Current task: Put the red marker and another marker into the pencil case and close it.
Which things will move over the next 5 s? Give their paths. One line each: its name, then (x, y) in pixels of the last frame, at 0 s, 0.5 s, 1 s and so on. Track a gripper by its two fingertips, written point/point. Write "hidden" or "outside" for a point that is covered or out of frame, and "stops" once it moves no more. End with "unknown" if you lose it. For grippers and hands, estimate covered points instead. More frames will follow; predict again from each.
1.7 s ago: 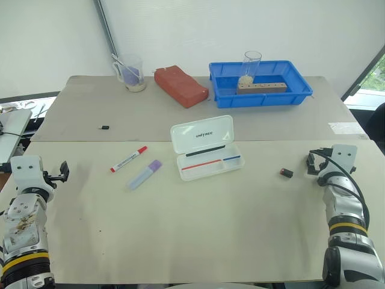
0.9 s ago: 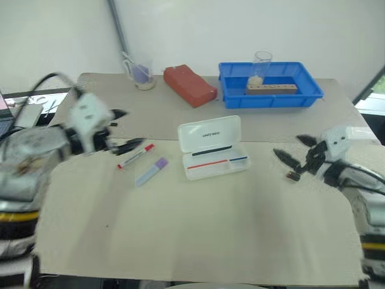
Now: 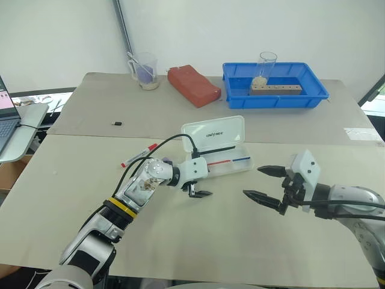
translucent white pencil case: (217, 148) (217, 160) (217, 167) (217, 167) (217, 167) (214, 167) stops
white marker with red cap: (140, 155) (140, 155) (140, 155) (140, 155) (140, 155) (137, 156) (139, 154) (136, 151) (169, 156) (208, 169) (213, 175)
left gripper: (213, 193)/(208, 170) (205, 196)/(203, 184) (201, 200)/(201, 192) (200, 206)/(202, 189) (200, 213)/(204, 186) (177, 154)/(167, 130) (147, 155)/(132, 140) (138, 156)/(130, 149) (162, 160)/(160, 155) (198, 172)/(199, 163) (203, 175)/(205, 157)
right gripper: (242, 191)/(257, 169) (241, 192)/(253, 169) (240, 192)/(251, 167) (240, 188)/(251, 164) (240, 185)/(250, 161) (225, 176)/(234, 150) (191, 160)/(200, 129) (184, 151)/(196, 120) (206, 170)/(217, 141) (231, 188)/(240, 161) (234, 184)/(245, 158)

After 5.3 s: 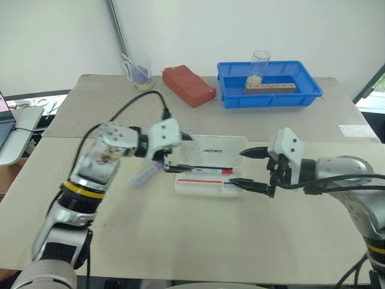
translucent white pencil case: (212, 166) (218, 167) (215, 166) (215, 166) (215, 166) (215, 166) (215, 167) (215, 167) (218, 167) stops
white marker with red cap: (211, 171) (216, 171) (215, 171) (215, 171) (215, 171) (215, 171) (215, 171) (215, 172) (217, 171) stops
purple highlighter marker: (149, 172) (156, 169) (159, 169) (181, 168) (201, 182) (205, 185) stops
small black and red eraser: hidden (299, 179) (296, 178) hidden hidden hidden hidden (298, 176) (266, 181) (240, 186) (241, 193)
left gripper: (194, 169)/(193, 140) (158, 176)/(146, 161) (157, 176)/(151, 168) (175, 175)/(173, 163) (194, 187)/(195, 175) (206, 187)/(209, 169) (221, 185)/(224, 156) (229, 182)/(234, 144) (210, 196)/(216, 160) (197, 207)/(202, 172) (198, 207)/(202, 172)
right gripper: (229, 180)/(239, 154) (193, 179)/(199, 147) (200, 181)/(206, 151) (223, 187)/(231, 159) (231, 189)/(242, 164) (246, 188)/(257, 166) (268, 186)/(279, 167) (287, 183)/(294, 173) (257, 185)/(260, 178) (233, 189)/(233, 184) (236, 195)/(237, 181)

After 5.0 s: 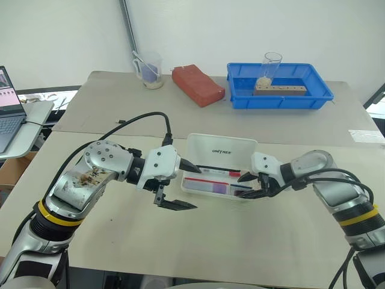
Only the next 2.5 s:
translucent white pencil case: (220, 167) (220, 167) (219, 167) (219, 180) (219, 184) (218, 183)
left gripper: (198, 207)/(202, 172) (202, 135)/(191, 110) (192, 126)/(191, 123) (195, 164)/(194, 161) (203, 179)/(202, 176) (160, 170)/(150, 153)
right gripper: (236, 195)/(237, 181) (236, 181)/(243, 156) (239, 166)/(254, 143) (236, 166)/(250, 142) (237, 179)/(248, 157) (261, 183)/(274, 164)

